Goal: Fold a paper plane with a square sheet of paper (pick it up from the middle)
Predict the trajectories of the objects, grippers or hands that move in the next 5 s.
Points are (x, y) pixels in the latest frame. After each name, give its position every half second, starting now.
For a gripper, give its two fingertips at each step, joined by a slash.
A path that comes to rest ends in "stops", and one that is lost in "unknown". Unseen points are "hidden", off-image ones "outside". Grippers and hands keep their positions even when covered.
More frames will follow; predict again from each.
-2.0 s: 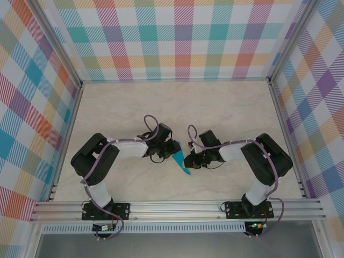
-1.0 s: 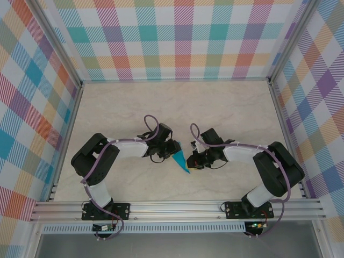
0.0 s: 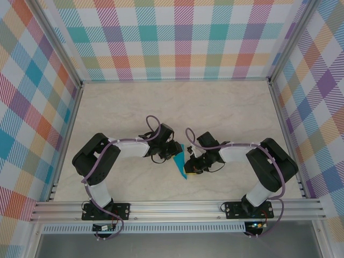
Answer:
robot's right gripper: (184, 173)/(185, 173) (183, 177)/(186, 177) (188, 178)/(189, 178) (191, 176)/(196, 175) (188, 169)/(192, 169) (188, 169)/(191, 169) (189, 171)/(190, 171) (189, 171)/(191, 171) (188, 173)/(188, 173) (186, 176)/(186, 176) (187, 175)/(187, 175)

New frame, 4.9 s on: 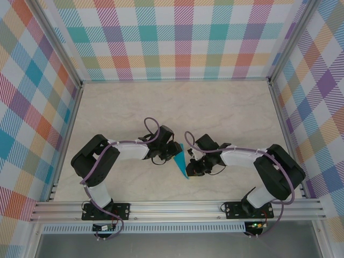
robot's left gripper: (176, 154)/(180, 151) (176, 154)/(180, 152) (176, 155)/(180, 152) (176, 155)/(180, 152) (176, 155)/(180, 152) (176, 155)/(180, 152) (176, 155)/(180, 152) (173, 148)/(180, 144) (174, 156)/(181, 154) (174, 157)/(180, 155) (166, 151)/(171, 148)
robot's right gripper: (187, 175)/(187, 175) (186, 178)/(186, 178) (187, 178)/(187, 178) (187, 178)/(187, 178) (191, 185)/(193, 184) (183, 168)/(183, 169) (182, 171)/(182, 171) (185, 174)/(185, 174) stops

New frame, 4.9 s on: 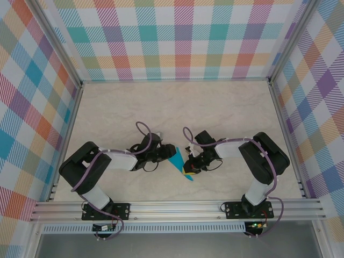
blue paper plane: (177, 160) (177, 160) (177, 160) (177, 161) (175, 161) (174, 162) (173, 162) (185, 142) stops
robot's left gripper: (169, 153)/(175, 150) (155, 147)/(162, 144) (156, 149)/(166, 144) (159, 160)/(168, 157) (155, 164)/(164, 161) (155, 165)/(164, 161) (152, 164)/(160, 160) (139, 160)/(148, 154) (136, 161)/(145, 155) (135, 161)/(144, 155) (124, 156)/(137, 149)
robot's right gripper: (184, 174)/(184, 174) (184, 173)/(184, 173) (189, 148)/(196, 150) (184, 157)/(192, 160) (178, 164)/(185, 165) (176, 168)/(181, 168) (180, 170)/(181, 170) (187, 148)/(187, 148) (185, 149)/(187, 149) (185, 150)/(188, 150) (189, 130)/(200, 130)

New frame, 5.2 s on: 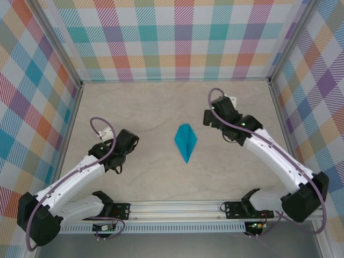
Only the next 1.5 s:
robot's left gripper: (107, 150)/(124, 142) (90, 146)/(108, 138) (100, 133)/(118, 128) (106, 131)/(124, 128)
robot's right gripper: (209, 115)/(230, 118) (228, 131)/(247, 131) (224, 126)/(242, 124) (226, 124)/(243, 123)

